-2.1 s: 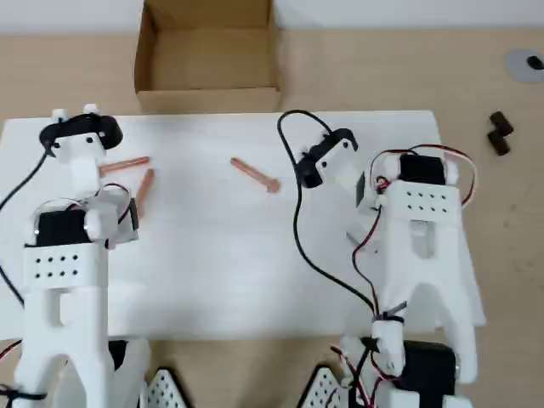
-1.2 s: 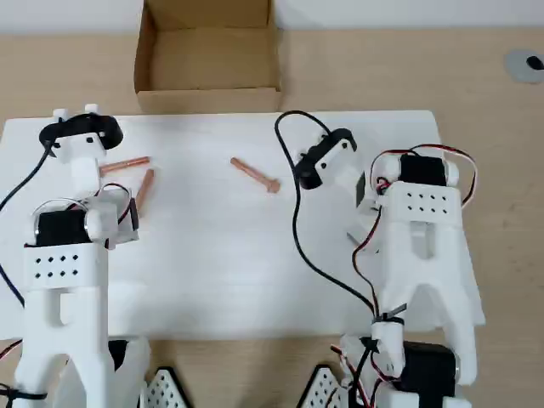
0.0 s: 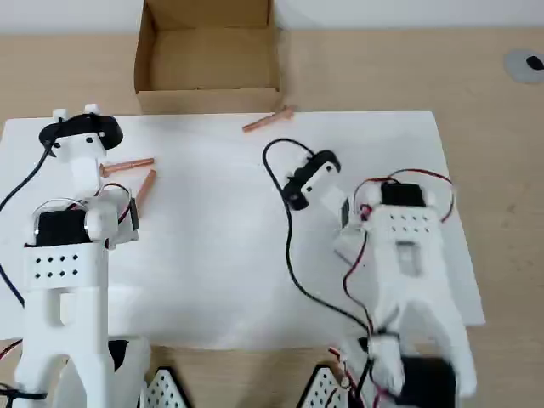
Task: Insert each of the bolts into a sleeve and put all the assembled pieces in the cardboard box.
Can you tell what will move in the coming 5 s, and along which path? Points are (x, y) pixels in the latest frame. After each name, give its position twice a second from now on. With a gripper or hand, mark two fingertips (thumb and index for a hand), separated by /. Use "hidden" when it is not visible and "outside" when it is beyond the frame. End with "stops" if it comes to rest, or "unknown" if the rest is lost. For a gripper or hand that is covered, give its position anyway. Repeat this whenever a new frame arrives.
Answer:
black sleeve: hidden hidden hidden hidden (513, 117) (495, 123) (467, 133) (448, 140) stops
black sleeve: hidden hidden hidden hidden hidden hidden hidden (505, 137) (480, 143) (464, 147) (461, 148)
right gripper: (344, 229)/(368, 204) (338, 217)/(362, 192) (339, 207)/(363, 182) (343, 199)/(369, 173) (348, 190)/(374, 165) (345, 197)/(371, 172) (335, 215)/(361, 189) (326, 223)/(351, 197) (326, 213)/(343, 194) (334, 192)/(345, 179) (347, 192)/(359, 181)

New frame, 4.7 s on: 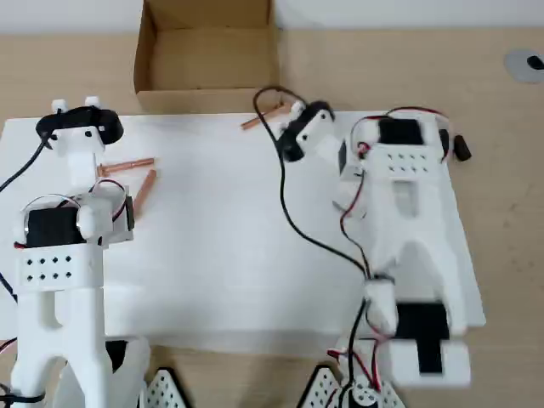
left gripper: (92, 200)/(112, 200) (88, 198)/(105, 190) (94, 194)/(104, 175) (100, 194)/(107, 168) (96, 185)/(103, 159) (102, 184)/(107, 153) (99, 178)/(110, 151) (99, 174)/(110, 150) (112, 181)/(116, 156) (113, 178)/(116, 158) (112, 176)/(113, 162)
right gripper: (337, 181)/(348, 169) (354, 200)/(366, 189) (352, 220)/(364, 209) (350, 231)/(363, 220) (350, 233)/(363, 222) (350, 236)/(363, 225) (350, 237)/(363, 226) (349, 237)/(362, 226) (342, 238)/(354, 227) stops

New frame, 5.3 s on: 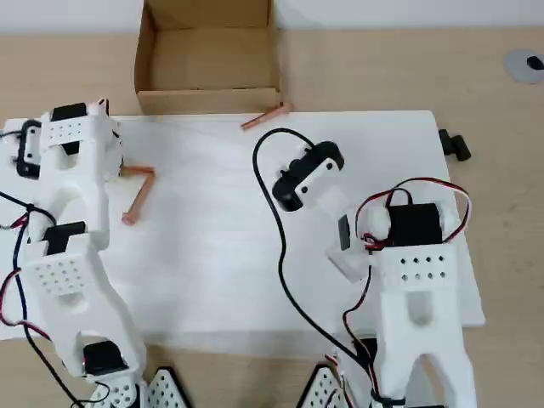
copper-coloured bolt: (126, 170) (118, 133) (143, 143) (147, 152) (145, 161) (145, 139) (198, 163) (186, 164) (173, 166) (173, 153) (181, 140)
black sleeve: hidden hidden hidden hidden (212, 189) (216, 189) (224, 193) (225, 190) (226, 187) (227, 184) (216, 193)
left gripper: (111, 174)/(112, 165) (104, 127)/(111, 120) (135, 139)/(147, 135) (138, 149)/(152, 143) (133, 157)/(149, 150) (128, 135)/(145, 125) (184, 159)/(202, 154) (173, 159)/(190, 153) (162, 158)/(177, 153) (160, 145)/(177, 140) (167, 133)/(184, 128)
right gripper: (342, 238)/(354, 227) (342, 200)/(354, 189) (356, 186)/(376, 175) (290, 187)/(309, 176) (203, 191)/(218, 180) (204, 190)/(223, 177) (214, 195)/(232, 184) (215, 192)/(233, 181) (216, 190)/(234, 178) (215, 186)/(234, 174) (205, 194)/(222, 180)

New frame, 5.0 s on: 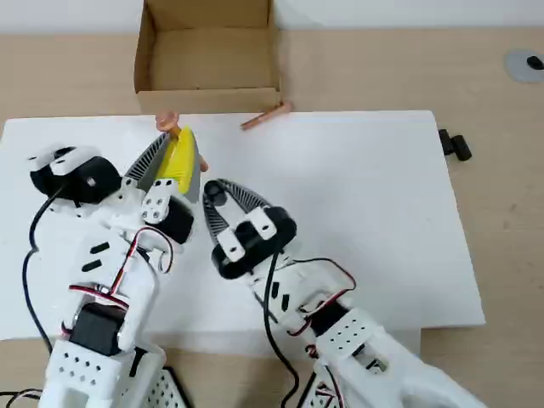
copper-coloured bolt: (181, 140) (188, 153) (196, 166) (199, 167) (200, 164) (202, 164) (204, 166) (208, 173) (215, 183) (222, 191) (229, 192)
black sleeve: (216, 193) (218, 192) (220, 191) (221, 190) (221, 190) (221, 190) (221, 190) (222, 191) (221, 191) (222, 190) (228, 187)
left gripper: (167, 133)/(184, 128) (175, 145)/(192, 141) (183, 158)/(199, 153) (186, 159)/(203, 155) (186, 157)/(205, 152) (187, 157)/(207, 152) (189, 159)/(209, 153) (193, 166)/(214, 161) (199, 176)/(220, 172) (201, 182)/(224, 181) (184, 184)/(220, 184)
right gripper: (205, 194)/(222, 180) (208, 192)/(224, 179) (211, 190)/(225, 178) (212, 190)/(226, 178) (212, 190)/(226, 178) (212, 190)/(226, 178) (212, 189)/(227, 177) (212, 191)/(226, 179) (212, 192)/(227, 180) (214, 191)/(229, 179) (220, 188)/(235, 175)

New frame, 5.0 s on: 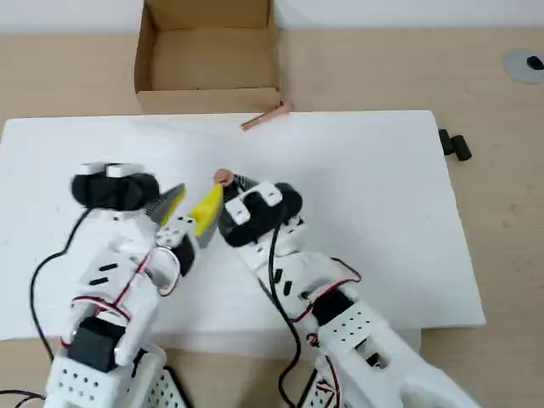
copper-coloured bolt: (229, 192) hidden hidden hidden (244, 75) stops
black sleeve: (228, 187) hidden hidden hidden hidden (246, 69) stops
left gripper: (184, 184)/(220, 184) (108, 174)/(156, 163) (89, 197)/(130, 178) (93, 206)/(130, 188) (108, 218)/(142, 203) (118, 228)/(141, 219) (121, 233)/(136, 227) (122, 237)/(136, 232) stops
right gripper: (220, 188)/(235, 175) (236, 109)/(252, 102) (237, 55)/(252, 50) (239, 61)/(254, 57) (241, 72)/(262, 66) (271, 65)/(296, 61) (322, 107)/(347, 106) (363, 178)/(385, 178) (358, 203)/(374, 203) (357, 218)/(370, 218) (358, 218)/(371, 218)

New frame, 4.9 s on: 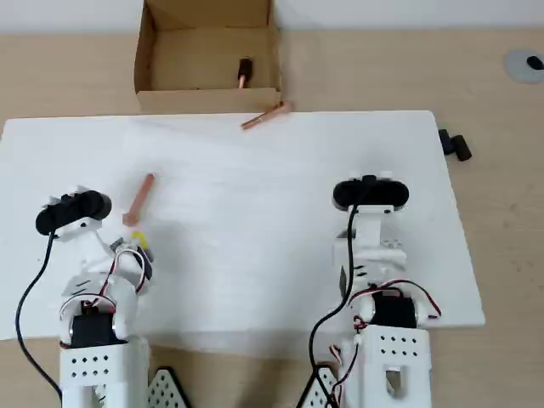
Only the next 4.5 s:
black sleeve: (445, 142) (445, 142) (446, 143) (451, 146) (455, 150) (463, 149) hidden (371, 178) (376, 176) (384, 171)
black sleeve: (461, 148) (461, 148) (461, 149) (460, 156) (460, 162) (463, 165) (379, 204) (275, 236) (230, 239) (203, 241)
human hand: outside outside (461, 167)/(453, 130) (457, 170)/(450, 140) (454, 172)/(447, 150) (454, 172)/(449, 154) (407, 201)/(395, 165) (377, 224)/(360, 172) outside outside

